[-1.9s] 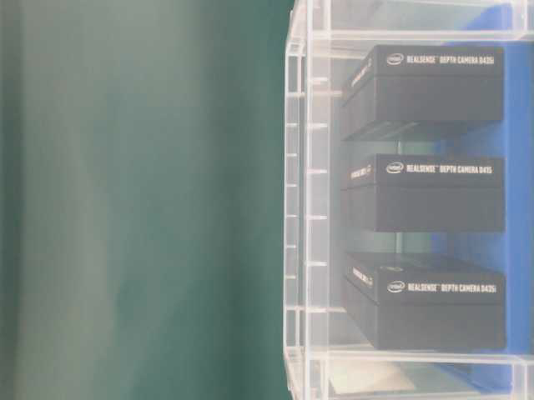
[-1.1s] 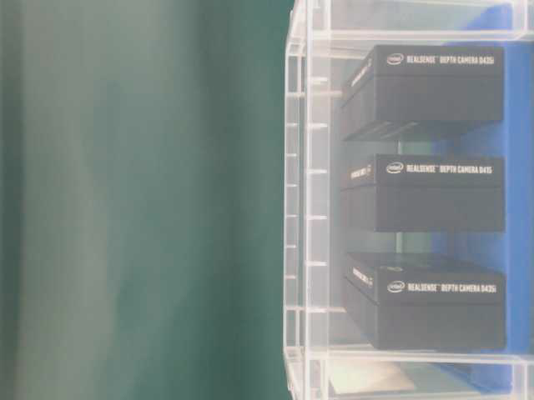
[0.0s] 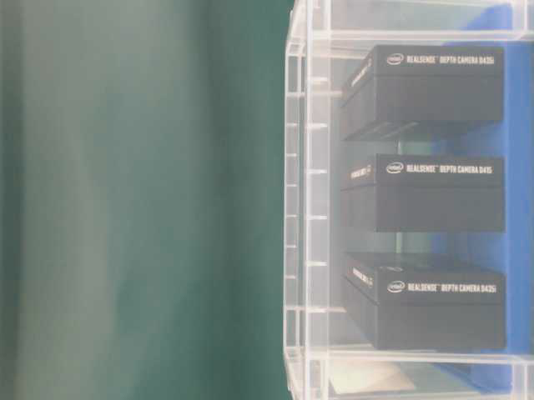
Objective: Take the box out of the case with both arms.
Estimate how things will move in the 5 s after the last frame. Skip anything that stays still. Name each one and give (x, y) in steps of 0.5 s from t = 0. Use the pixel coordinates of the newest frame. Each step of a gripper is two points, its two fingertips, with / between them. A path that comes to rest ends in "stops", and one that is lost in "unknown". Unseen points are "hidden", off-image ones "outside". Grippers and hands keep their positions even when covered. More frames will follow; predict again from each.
left gripper: outside outside outside outside outside outside outside outside (165, 398)/(159, 398) (185, 346)/(183, 390) (203, 274)/(206, 345)
right gripper: outside outside outside outside outside outside outside outside (214, 1)/(219, 0) (220, 78)/(228, 11) (233, 133)/(241, 65)

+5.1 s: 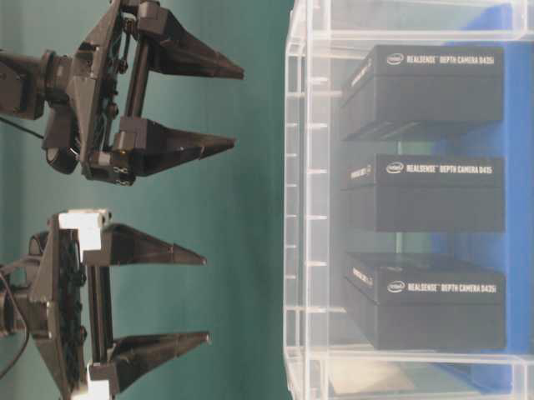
left gripper: (206, 262)/(209, 337) (208, 242)/(212, 317) (208, 242)/(212, 316) (208, 242)/(212, 316) (211, 242)/(216, 317) (215, 243)/(220, 318) (253, 249)/(256, 323) (318, 247)/(319, 320) (354, 250)/(354, 324) (374, 256)/(372, 331) (377, 261)/(375, 331)
right gripper: (235, 143)/(244, 74) (238, 145)/(246, 77) (238, 145)/(246, 78) (238, 145)/(246, 78) (238, 145)/(246, 78) (238, 145)/(246, 78) (265, 142)/(272, 74) (322, 142)/(325, 75) (352, 144)/(356, 76) (367, 148)/(373, 79) (370, 141)/(375, 75)

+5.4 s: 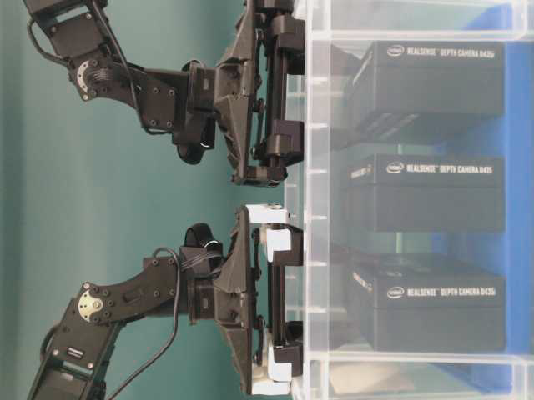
black RealSense D435i box: (420, 92) (411, 95) (358, 97) (252, 99) (164, 98) (101, 93) (90, 93) stops
black RealSense D435i box: (422, 302) (407, 297) (349, 292) (223, 289) (123, 287) (83, 288) (75, 291) (74, 290) (74, 290) (76, 290) (86, 293)
left gripper: (377, 264)/(375, 329) (362, 259)/(362, 324) (306, 253)/(309, 320) (183, 249)/(189, 320) (88, 248)/(95, 322) (53, 248)/(59, 324) (46, 250)/(52, 327) (45, 249)/(51, 326) (45, 249)/(50, 326) (47, 249)/(53, 325) (57, 251)/(62, 328)
right gripper: (371, 135)/(375, 71) (358, 140)/(363, 76) (303, 142)/(309, 76) (198, 143)/(205, 73) (115, 141)/(124, 71) (59, 134)/(68, 64) (48, 135)/(57, 64) stops

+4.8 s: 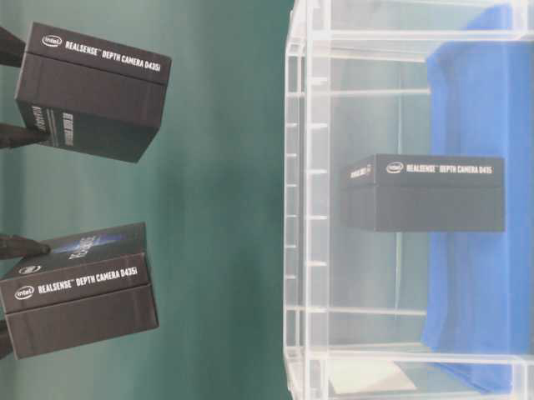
black RealSense D435i box: (92, 93) (90, 93) (66, 75) (41, 56) (17, 38) (18, 38) (18, 39) (18, 39) (19, 39) (104, 37) (320, 38)
black RealSense D435i box: (79, 290) (97, 298) (80, 315) (63, 333) (46, 350) (57, 354) (68, 357) (68, 357) (70, 356) (149, 370) (334, 398)
left gripper: (50, 248)/(56, 325) (67, 256)/(71, 333) (45, 268)/(49, 355) (23, 281)/(26, 378) (0, 293)/(4, 398) (0, 300)/(6, 398) (0, 305)/(8, 398) (0, 305)/(8, 398) (1, 305)/(10, 398) (65, 316)/(75, 398) (231, 349)/(240, 398)
right gripper: (50, 136)/(59, 65) (47, 137)/(56, 65) (31, 120)/(37, 43) (16, 104)/(19, 22) (0, 88)/(0, 0) (0, 88)/(0, 0) (0, 89)/(0, 0) (0, 89)/(0, 0) (0, 89)/(0, 0) (56, 98)/(61, 1) (221, 119)/(234, 4)

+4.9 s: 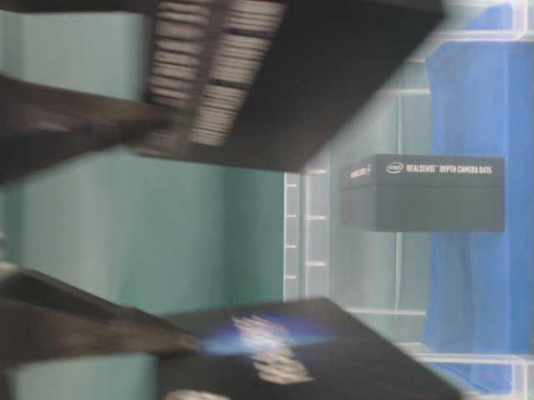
black RealSense D435i box: (288, 33) (487, 62) (507, 59) (526, 56) (532, 61) stops
black RealSense D435i box: (305, 398) (487, 398) (507, 395) (526, 390) (532, 388) stops
left gripper: (199, 343)/(209, 398) (397, 379)/(403, 398) (455, 357)/(458, 398) (511, 334)/(512, 398) (532, 322)/(532, 398) (417, 292)/(420, 398) (275, 279)/(279, 398) (175, 287)/(178, 398) (76, 294)/(76, 398) (36, 324)/(35, 398) (38, 364)/(35, 398)
right gripper: (178, 118)/(196, 4) (443, 120)/(432, 4) (470, 120)/(460, 6) (495, 119)/(486, 8) (510, 118)/(502, 0) (395, 99)/(396, 0) outside outside outside outside (5, 5)/(12, 0)

